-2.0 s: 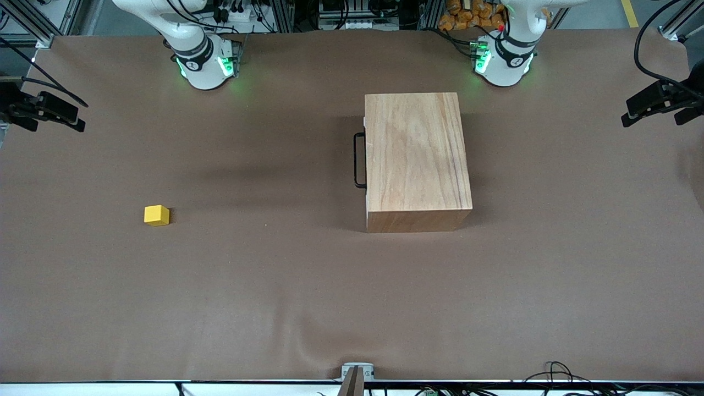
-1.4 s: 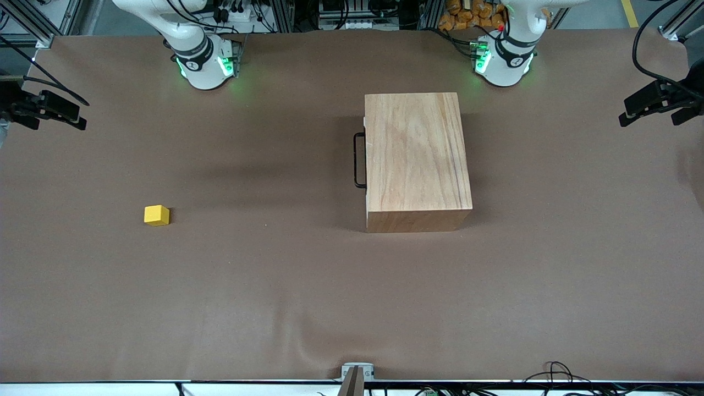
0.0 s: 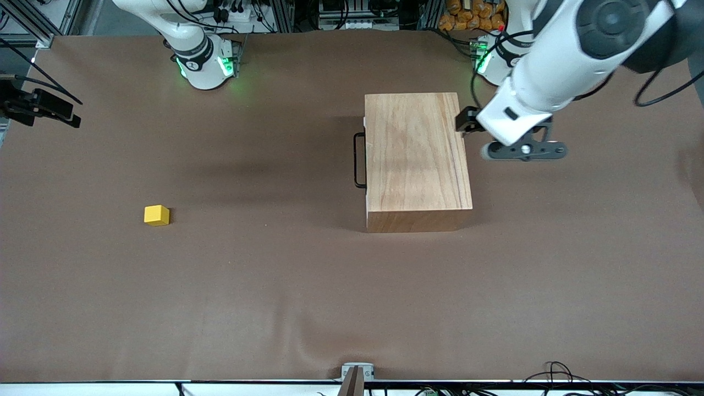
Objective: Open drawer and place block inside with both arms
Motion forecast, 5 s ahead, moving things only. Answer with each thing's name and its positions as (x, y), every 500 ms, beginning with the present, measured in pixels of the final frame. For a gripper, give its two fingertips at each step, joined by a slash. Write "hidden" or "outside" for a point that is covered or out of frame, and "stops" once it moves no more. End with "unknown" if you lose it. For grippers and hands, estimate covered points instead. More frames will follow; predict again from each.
wooden drawer with black handle: (409, 162) (409, 162) (409, 162) (409, 162) (409, 162) (409, 162) (409, 162) (409, 162) (404, 162) (393, 162) (385, 162)
robot's left gripper: (464, 133)/(507, 133) (401, 138)/(440, 135) (352, 140)/(389, 134) (322, 144)/(356, 137) (318, 146)/(349, 139) (323, 155)/(352, 147) (327, 159)/(355, 153) (331, 161)/(359, 156) (320, 162)/(349, 158) (309, 162)/(338, 160) (302, 164)/(332, 162)
robot's right gripper: (35, 122)/(78, 123) (41, 124)/(84, 125) (47, 125)/(90, 125) (39, 118)/(83, 118) (33, 110)/(77, 111) (53, 137)/(92, 139) (78, 166)/(114, 166) (100, 200)/(133, 195) (122, 212)/(153, 207) (132, 216)/(161, 213) (142, 217)/(169, 214)

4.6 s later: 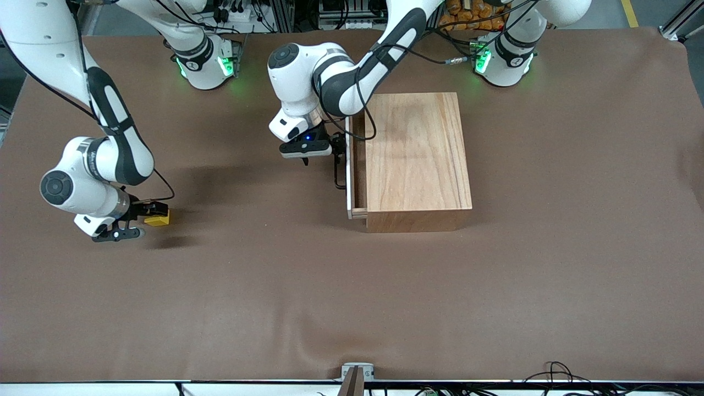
yellow block: (156, 216) (148, 216) (141, 216) (109, 198) (107, 175) (135, 168) (172, 162) (225, 153) (278, 158) (326, 163) (333, 167)
wooden drawer with black handle: (392, 162) (383, 162) (375, 162) (369, 162) (363, 162) stops
robot's left gripper: (307, 162)/(336, 160) (301, 164)/(331, 162) (288, 162)/(318, 163) (279, 158)/(310, 161) (270, 154)/(302, 157) (259, 135)/(295, 139) (305, 134)/(344, 134) (368, 158)/(410, 160) (445, 169)/(488, 174) (541, 172)/(585, 174) (592, 135)/(642, 138)
robot's right gripper: (135, 217)/(163, 213) (143, 217)/(169, 214) (145, 216)/(161, 215) (93, 194)/(111, 192) (104, 176)/(122, 176) (125, 168)/(143, 172) (167, 159)/(186, 166) (219, 148)/(235, 162) (283, 147)/(293, 165) (326, 154)/(331, 172) (345, 162)/(348, 180)

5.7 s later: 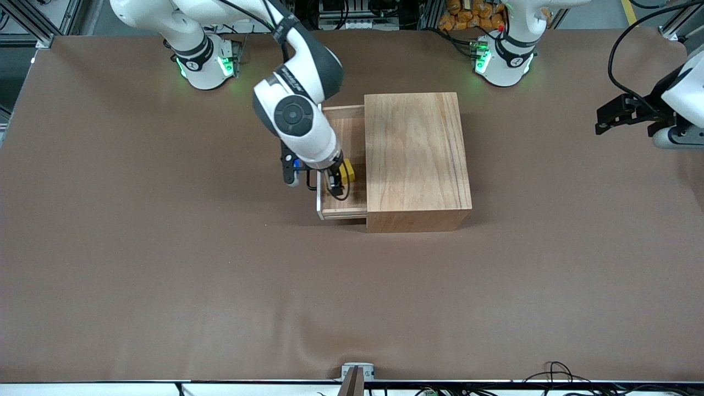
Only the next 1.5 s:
robot's left gripper: (599, 131)/(648, 132) (614, 141)/(663, 141) stops
robot's right gripper: (335, 156)/(339, 187) (272, 149)/(284, 183) (184, 150)/(208, 176) (77, 146)/(111, 153)

